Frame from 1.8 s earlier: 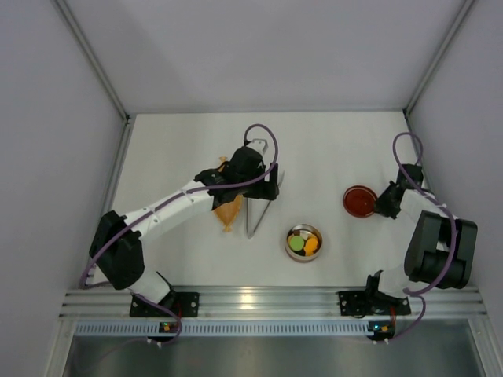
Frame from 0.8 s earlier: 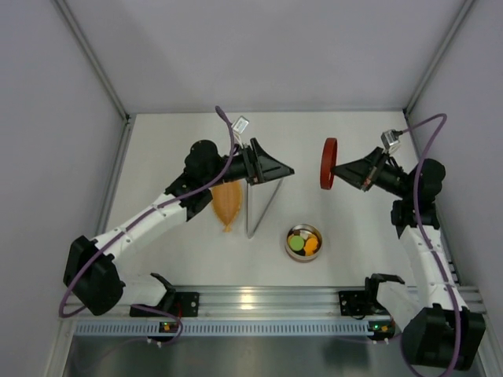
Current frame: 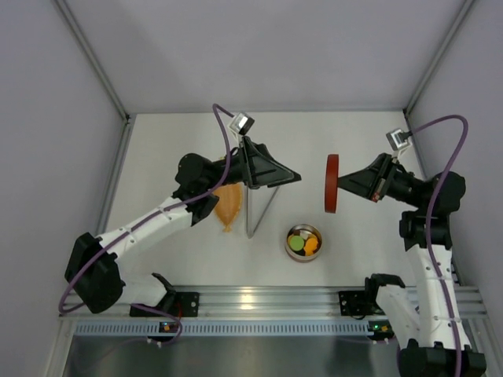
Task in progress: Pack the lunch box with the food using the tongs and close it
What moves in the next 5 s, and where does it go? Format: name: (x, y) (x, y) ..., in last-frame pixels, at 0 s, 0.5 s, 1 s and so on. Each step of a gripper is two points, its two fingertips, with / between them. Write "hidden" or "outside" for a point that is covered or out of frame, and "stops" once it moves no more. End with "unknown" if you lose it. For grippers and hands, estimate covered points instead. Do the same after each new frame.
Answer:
red round lid: (332, 184) (329, 179) (322, 186) (319, 186) (320, 186) (320, 187) (320, 191) (320, 192) (321, 190) stops
robot's left gripper: (301, 176)/(293, 174) (300, 183)/(298, 191) (294, 179)/(302, 196) (296, 175)/(307, 198) (306, 175)/(314, 202) (313, 176)/(319, 206) (313, 176)/(319, 207) (313, 174)/(318, 207) (319, 177)/(322, 209) (321, 178)/(324, 206) (321, 181)/(324, 203)
robot's right gripper: (333, 180)/(333, 180) (332, 182)/(332, 182) (325, 195)/(325, 195) (323, 200)/(323, 201) (324, 198)/(324, 199) (324, 200)/(325, 201) (325, 205)/(325, 205) stops

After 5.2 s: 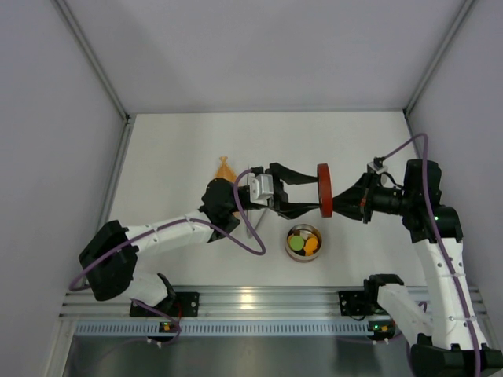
red round lid: (325, 190) (325, 186) (322, 183) (318, 156) (302, 189) (291, 231) (292, 238) (297, 239) (302, 241) (305, 240) (308, 237)
robot's left gripper: (321, 181)/(324, 203) (320, 177)/(323, 199) (317, 176)/(322, 197) (312, 156)/(320, 175) (291, 181)/(305, 191) (281, 225)/(293, 237) (283, 232)/(294, 245) (291, 229)/(302, 241) (294, 235)/(305, 248) (297, 234)/(308, 247) (299, 233)/(310, 246)
robot's right gripper: (324, 204)/(324, 205) (324, 200)/(325, 207) (327, 192)/(329, 199) (352, 168)/(360, 174) (367, 182)/(376, 188) (373, 196)/(383, 201) (371, 200)/(380, 206) stops

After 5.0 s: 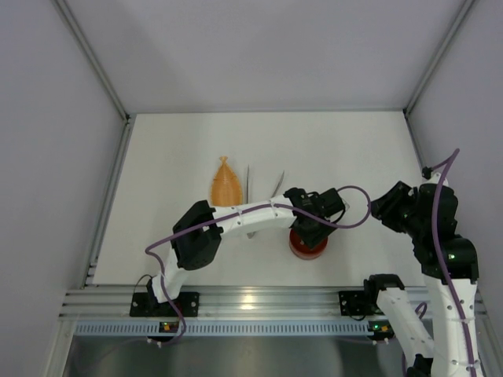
robot's left gripper: (299, 233)/(310, 246) (299, 233)/(310, 246) (302, 231)/(312, 243) (301, 229)/(313, 243) (299, 228)/(312, 243) (299, 228)/(313, 244) (300, 227)/(314, 243) (305, 220)/(320, 237) (308, 221)/(322, 238) (309, 221)/(323, 237) (305, 211)/(320, 228)

